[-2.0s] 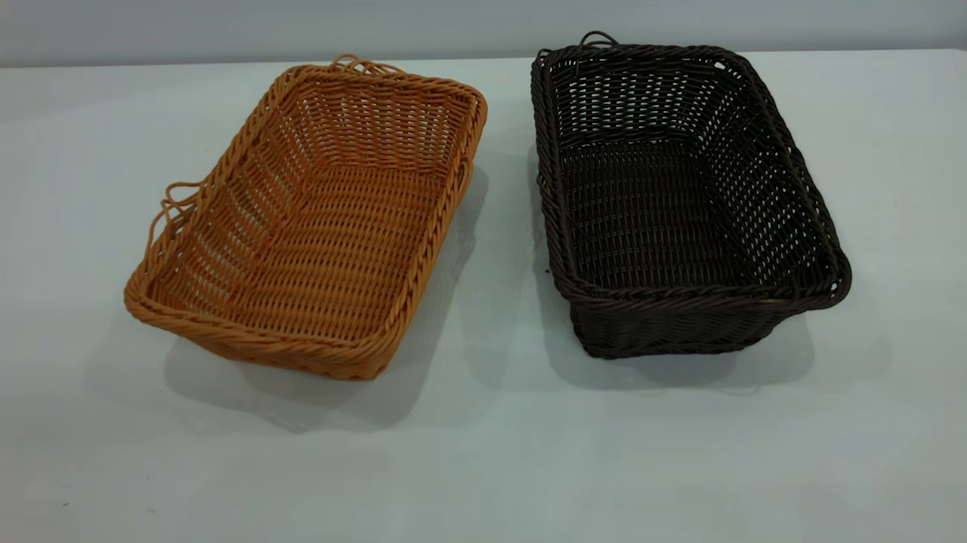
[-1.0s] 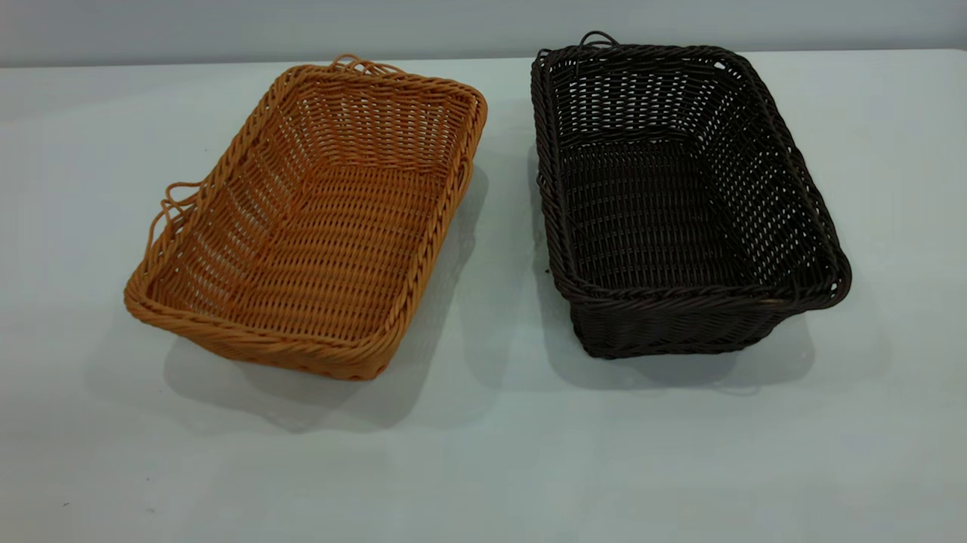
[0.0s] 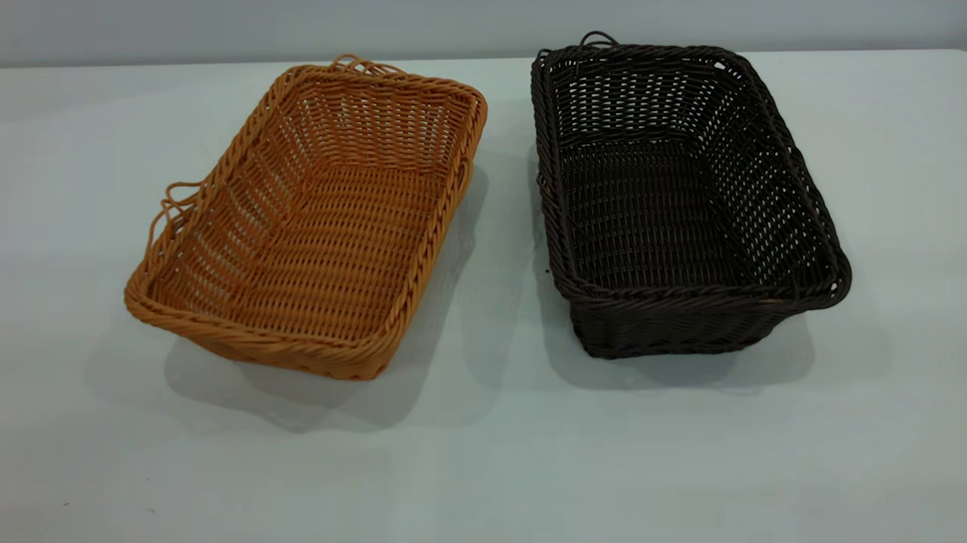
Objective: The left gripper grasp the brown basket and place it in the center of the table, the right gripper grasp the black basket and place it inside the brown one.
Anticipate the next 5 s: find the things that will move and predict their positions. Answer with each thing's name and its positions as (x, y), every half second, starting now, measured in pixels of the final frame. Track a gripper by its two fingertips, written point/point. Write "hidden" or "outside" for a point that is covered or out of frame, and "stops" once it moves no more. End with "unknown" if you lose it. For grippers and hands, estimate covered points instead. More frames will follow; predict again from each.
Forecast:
brown wicker basket: (313, 222) (313, 222) (313, 222) (313, 222) (313, 222) (313, 222) (313, 222) (313, 221) (316, 208) (324, 226) (387, 225)
black wicker basket: (681, 201) (681, 201) (681, 201) (681, 201) (681, 201) (681, 201) (680, 198) (677, 191) (674, 172) (733, 0) (739, 0)
robot's left gripper: outside outside outside outside outside (95, 55)/(162, 54) (216, 156)/(272, 153) (232, 187)/(275, 185) (250, 176)/(257, 176) (316, 149)/(320, 155) (447, 147)/(447, 154)
robot's right gripper: outside outside (664, 285)/(739, 342) (595, 267)/(637, 343) (634, 282)/(664, 349) (644, 273)/(665, 334) (643, 274)/(664, 333) (656, 295)/(669, 329) (679, 279)/(683, 288) (785, 34)/(789, 45) outside

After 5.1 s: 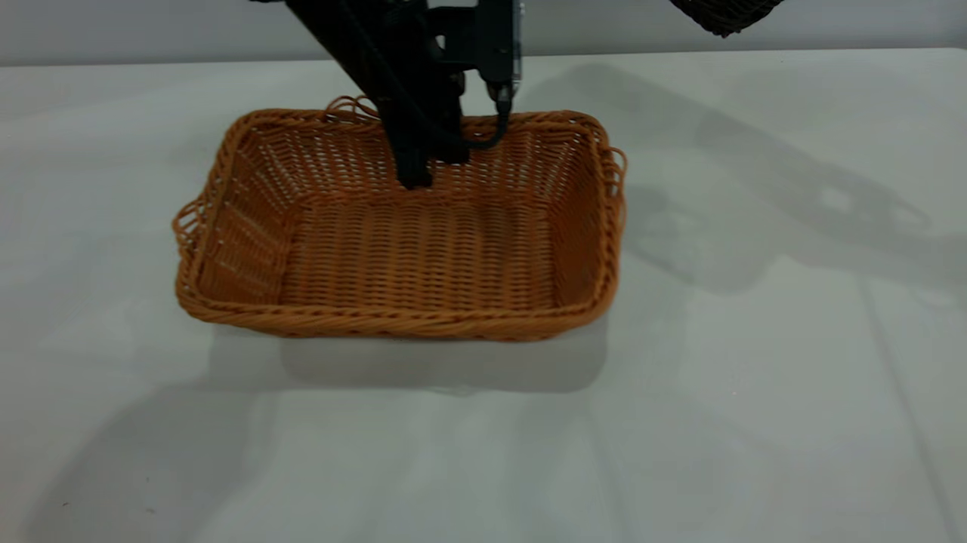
brown wicker basket: (402, 225) (433, 245) (445, 250) (447, 250) (447, 250) (451, 250) stops
black wicker basket: (740, 0) (741, 0) (760, 0) hidden (550, 76) (451, 173) (456, 189) stops
robot's left gripper: (461, 150)/(460, 158) (490, 166)/(490, 177) (524, 116)/(530, 160) outside outside outside outside outside stops
robot's right gripper: outside outside outside outside (626, 138)/(635, 144) (635, 211)/(647, 215) (615, 181)/(678, 197) outside outside stops

